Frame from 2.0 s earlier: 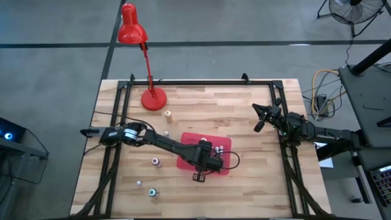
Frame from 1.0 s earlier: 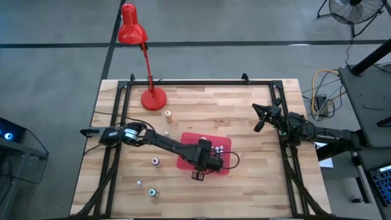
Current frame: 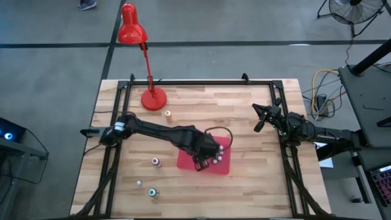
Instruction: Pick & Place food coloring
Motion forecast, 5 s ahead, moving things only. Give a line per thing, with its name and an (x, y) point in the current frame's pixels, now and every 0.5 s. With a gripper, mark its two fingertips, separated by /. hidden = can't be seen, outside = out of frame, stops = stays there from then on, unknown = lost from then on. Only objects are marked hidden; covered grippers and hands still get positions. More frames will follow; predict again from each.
robot's left gripper: (198, 145)/(201, 152) (189, 135)/(196, 141) (174, 129)/(181, 133) (168, 128)/(175, 129) (165, 131)/(172, 132) (166, 133)/(173, 134) (167, 133)/(170, 133) (170, 132)/(172, 133) (175, 132)/(177, 132) (178, 143)/(180, 145) (184, 155)/(185, 157)

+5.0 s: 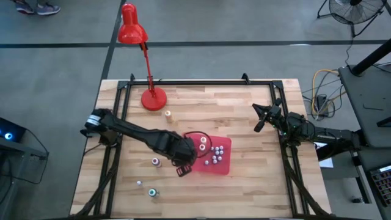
robot's left gripper: (184, 155)/(185, 157) (196, 159)/(196, 160) (203, 159)/(203, 161) (203, 159)/(202, 161) (206, 160)/(205, 161) (207, 161)/(207, 163) (207, 161)/(206, 163) (206, 161)/(206, 163) (206, 157)/(205, 163) (204, 155)/(204, 161) (186, 145)/(189, 151)

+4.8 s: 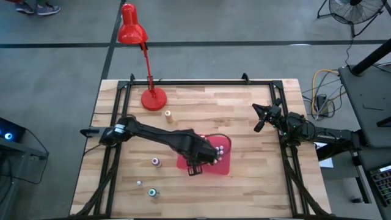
robot's left gripper: (193, 150)/(194, 157) (178, 141)/(183, 146) (155, 150)/(162, 151) (135, 166)/(143, 166) (136, 178)/(143, 177) (138, 181)/(145, 180) (137, 184)/(143, 183) (137, 185)/(143, 184) (138, 185)/(143, 184) (140, 184)/(142, 183) (143, 181)/(145, 181)

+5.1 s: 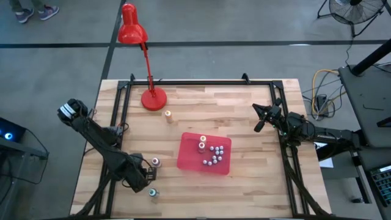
robot's left gripper: (144, 180)/(146, 180) (148, 177)/(149, 177) (161, 169)/(162, 170) (178, 153)/(179, 154) (200, 154)/(201, 155) (205, 156)/(205, 157) (203, 157)/(203, 158) (200, 161)/(200, 162) (200, 164)/(200, 165) stops

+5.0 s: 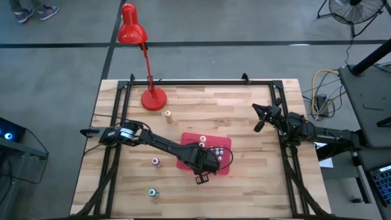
robot's left gripper: (201, 163)/(202, 167) (198, 161)/(199, 165) (200, 153)/(201, 158) (186, 124)/(190, 131) (168, 102)/(176, 108) (165, 105)/(173, 110) (167, 113)/(174, 118) stops

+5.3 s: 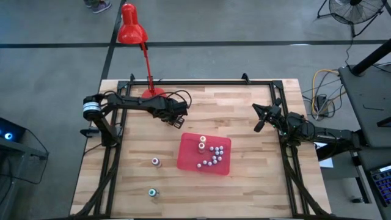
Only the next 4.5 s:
robot's left gripper: (168, 115)/(173, 118) (167, 115)/(174, 118) (169, 116)/(173, 118) (169, 112)/(173, 115) (170, 126)/(172, 130) (172, 142)/(173, 147) (188, 143)/(189, 148) (197, 148)/(198, 153) (200, 151)/(201, 156) (201, 153)/(201, 158)

